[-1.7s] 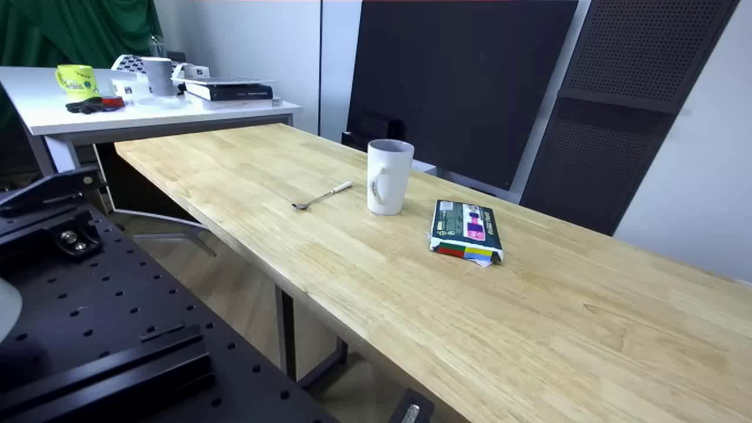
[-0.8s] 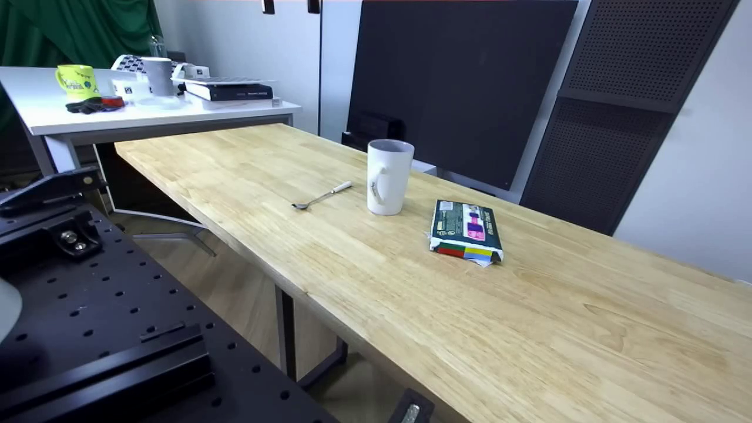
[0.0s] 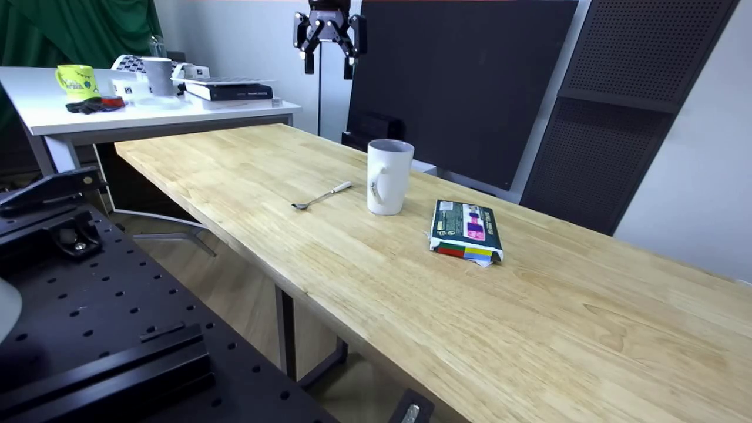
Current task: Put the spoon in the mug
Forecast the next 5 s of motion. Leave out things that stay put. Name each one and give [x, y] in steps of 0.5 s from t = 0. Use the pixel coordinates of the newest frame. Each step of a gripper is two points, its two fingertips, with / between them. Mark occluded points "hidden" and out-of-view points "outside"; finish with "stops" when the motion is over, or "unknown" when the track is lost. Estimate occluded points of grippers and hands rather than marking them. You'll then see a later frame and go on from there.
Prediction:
white-handled metal spoon: [323, 195] [323, 195] [323, 195] [323, 195] [323, 195] [323, 195] [323, 195] [323, 195] [327, 191] [332, 185] [337, 179]
gripper: [347, 78]/[312, 74] [353, 108]/[319, 102] [361, 125]/[328, 119] [362, 128]/[329, 122] [363, 138]/[330, 131] [361, 167]/[330, 160] [361, 177]/[329, 170] [362, 185]/[330, 178] [353, 189]/[336, 186] [348, 188]/[343, 187] [357, 175]/[352, 174]

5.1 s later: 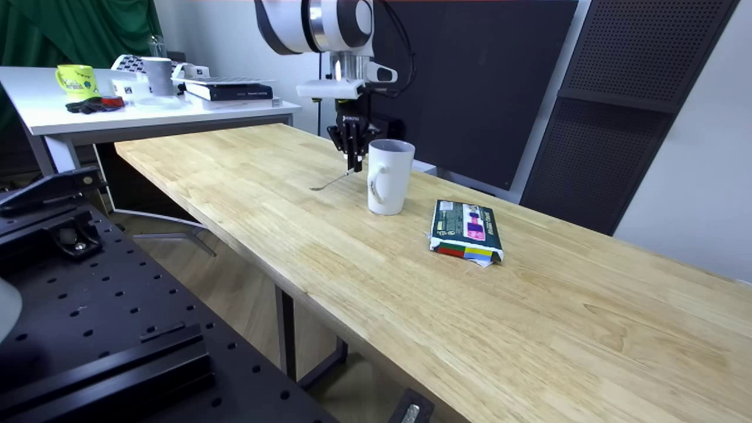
white-handled metal spoon: [337, 179] [364, 137] [390, 96] [407, 94] [420, 94] [413, 102] [407, 109] [404, 113] [401, 117] [397, 132] [395, 148]
gripper: [358, 170]/[353, 169] [375, 133]/[370, 133] [407, 84]/[402, 86] [430, 68]/[425, 70] [435, 68]/[431, 71] [428, 72]/[424, 75] [421, 83]/[417, 85] [420, 86]/[416, 87] [415, 90]/[411, 92] [403, 108]/[399, 108] [404, 117]/[394, 119]

